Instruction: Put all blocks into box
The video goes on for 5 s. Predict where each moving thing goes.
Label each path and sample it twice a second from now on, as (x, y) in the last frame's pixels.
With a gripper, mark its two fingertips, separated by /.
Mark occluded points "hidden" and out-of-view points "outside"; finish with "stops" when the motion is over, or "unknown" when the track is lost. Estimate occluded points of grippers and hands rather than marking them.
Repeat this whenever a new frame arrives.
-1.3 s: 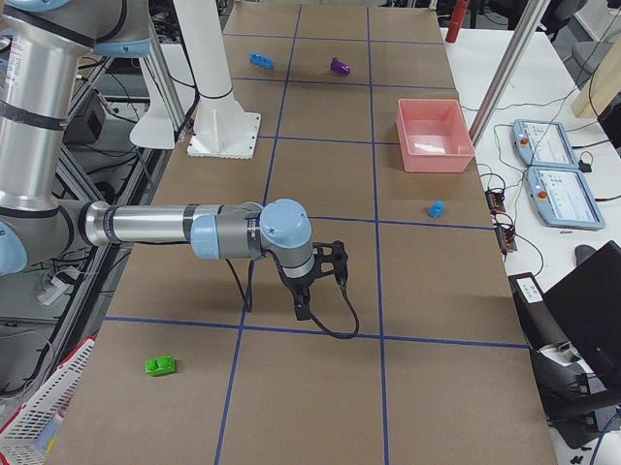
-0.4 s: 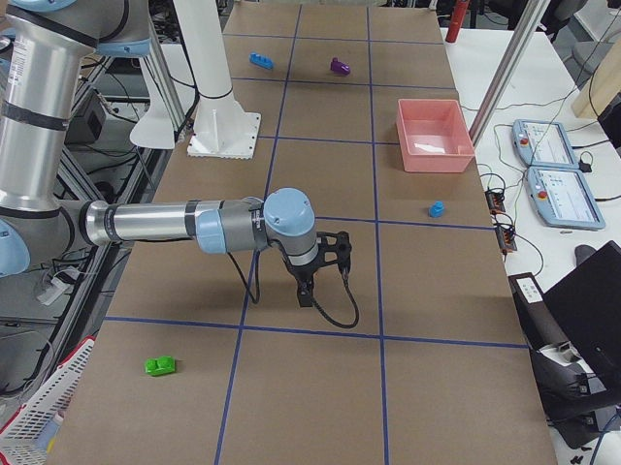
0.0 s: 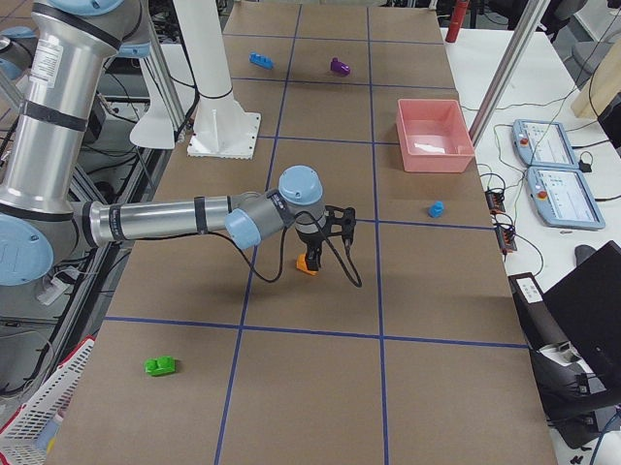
orange block: (307, 264) (307, 264) (308, 264) (310, 262) (319, 242) (342, 211) (383, 166) (413, 145) (438, 136) (439, 142) (433, 146)
robot's right gripper: (322, 237)/(318, 267) (318, 237)/(311, 261) (314, 248)/(307, 271) (309, 252)/(303, 270) (312, 247)/(309, 256) (340, 207)/(338, 216) (381, 158)/(380, 166) (418, 132)/(417, 139) (434, 132)/(434, 139) (436, 138)/(436, 146) (435, 122)/(435, 139)

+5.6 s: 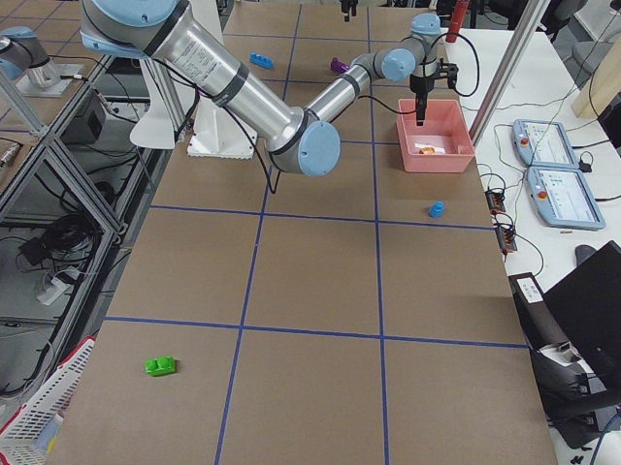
purple block: (340, 67) (340, 67) (340, 67) (340, 67) hidden hidden hidden (400, 96) (403, 104) (407, 114) (411, 125)
robot's left gripper: (353, 19)/(346, 25) (348, 45)/(341, 52) (344, 58)/(335, 65) (340, 63)/(333, 70) (338, 67)/(335, 70) (347, 70)/(346, 73) (363, 78)/(364, 81) (388, 94)/(391, 98) (413, 101)/(417, 105) (417, 99)/(421, 106) (405, 90)/(410, 98)
robot's right gripper: (418, 110)/(418, 127) (380, 136)/(381, 155) (366, 150)/(367, 170) (365, 151)/(367, 170) (365, 152)/(367, 171) (365, 150)/(367, 170) (367, 145)/(369, 165) (366, 144)/(369, 163) (366, 144)/(368, 164) (365, 146)/(368, 166) (366, 150)/(368, 170)

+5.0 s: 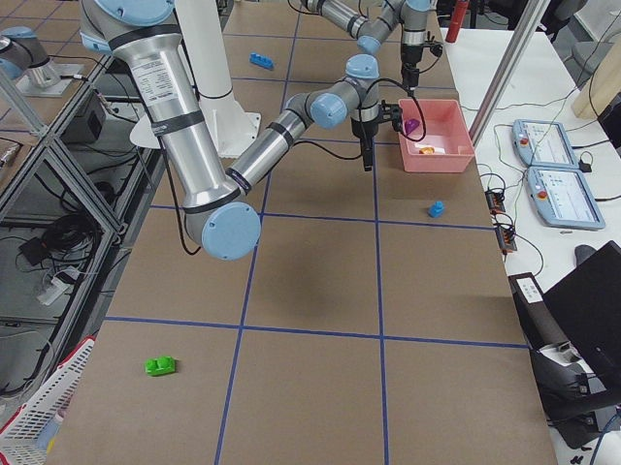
small blue block: (436, 208) (436, 208) (436, 208) (436, 208) (436, 208) (437, 208) (439, 208) (451, 191) (456, 172) (450, 158) (443, 144)
robot's left gripper: (404, 90)/(409, 97) (384, 75)/(385, 81) (361, 60)/(358, 65) (357, 57)/(354, 63) stops
robot's right gripper: (366, 151)/(368, 170) (371, 161)/(375, 180) (403, 177)/(409, 197) (430, 188)/(437, 206) (437, 196)/(443, 214) (432, 201)/(438, 216) (435, 204)/(438, 213) (449, 193)/(452, 200) (461, 153)/(462, 160) (453, 120)/(451, 127) (447, 105)/(441, 122)

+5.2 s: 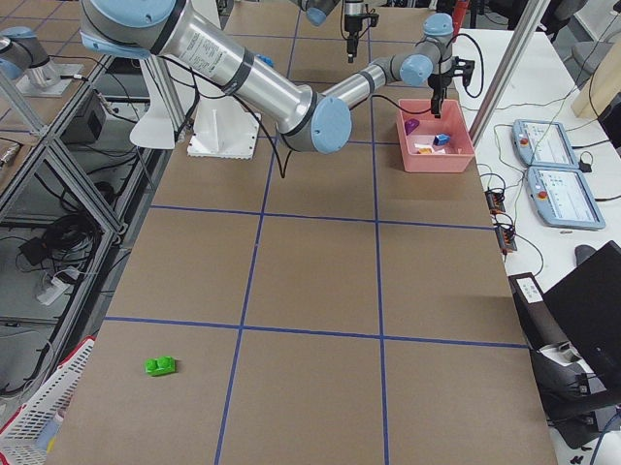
long blue block: (261, 61) (261, 61) (261, 61) (261, 61) (261, 61) (261, 61) (261, 61) (262, 62) (282, 64) (303, 66) (329, 69)
robot's left gripper: (353, 59)/(350, 64) (331, 60)/(326, 66) (306, 60)/(299, 68) (290, 56)/(282, 65) (280, 56)/(271, 65) (268, 58)/(258, 67) (266, 59)/(256, 68) (263, 63)/(258, 67) (274, 62)/(271, 66) (298, 66)/(296, 69) (331, 68)/(330, 71)
robot's right gripper: (443, 100)/(437, 118) (423, 102)/(421, 119) (398, 127)/(399, 145) (358, 162)/(361, 183) (317, 192)/(321, 214) (292, 211)/(296, 235) (284, 217)/(288, 243) (285, 216)/(289, 242) (294, 221)/(300, 247) (299, 228)/(305, 255) (294, 237)/(301, 265)

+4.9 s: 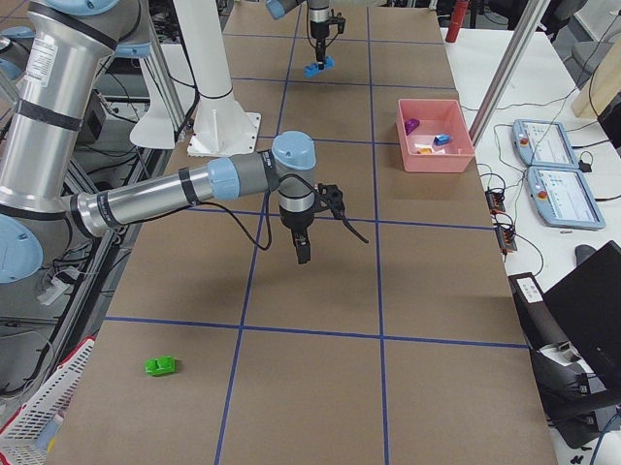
long blue block: (318, 67) (361, 77) (403, 88) (416, 102) (417, 117) (417, 131) stops
robot's left gripper: (323, 67)/(322, 71) (360, 73)/(362, 77) (406, 86)/(410, 90) (427, 94)/(432, 98) (411, 87)/(420, 98) (377, 57)/(375, 69) (364, 21)/(356, 31) (361, 11)/(351, 20) outside/(349, 7) stops
robot's right gripper: (296, 235)/(302, 262) (284, 249)/(292, 278) (270, 262)/(277, 292) (252, 274)/(257, 306) (236, 287)/(236, 320) (219, 311)/(215, 345) (196, 328)/(190, 363) (178, 330)/(172, 365) (185, 328)/(183, 362) (192, 329)/(193, 361) (204, 335)/(208, 365)

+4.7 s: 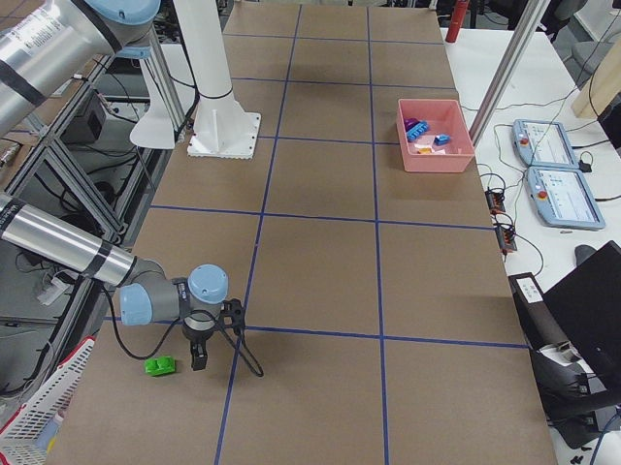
green block: (160, 365) (160, 365) (160, 365) (160, 365) (160, 365) (160, 365) (160, 365) (158, 365) (156, 365) (170, 355) (192, 340)
robot's right gripper: (193, 333)/(196, 364) (201, 341)/(205, 371) (188, 348)/(190, 376) (182, 341)/(183, 367) (169, 353)/(170, 381) (166, 356)/(167, 381) (165, 359)/(166, 378) (165, 360)/(167, 371) (163, 356)/(165, 368) (165, 353)/(166, 365) (188, 337)/(187, 349)

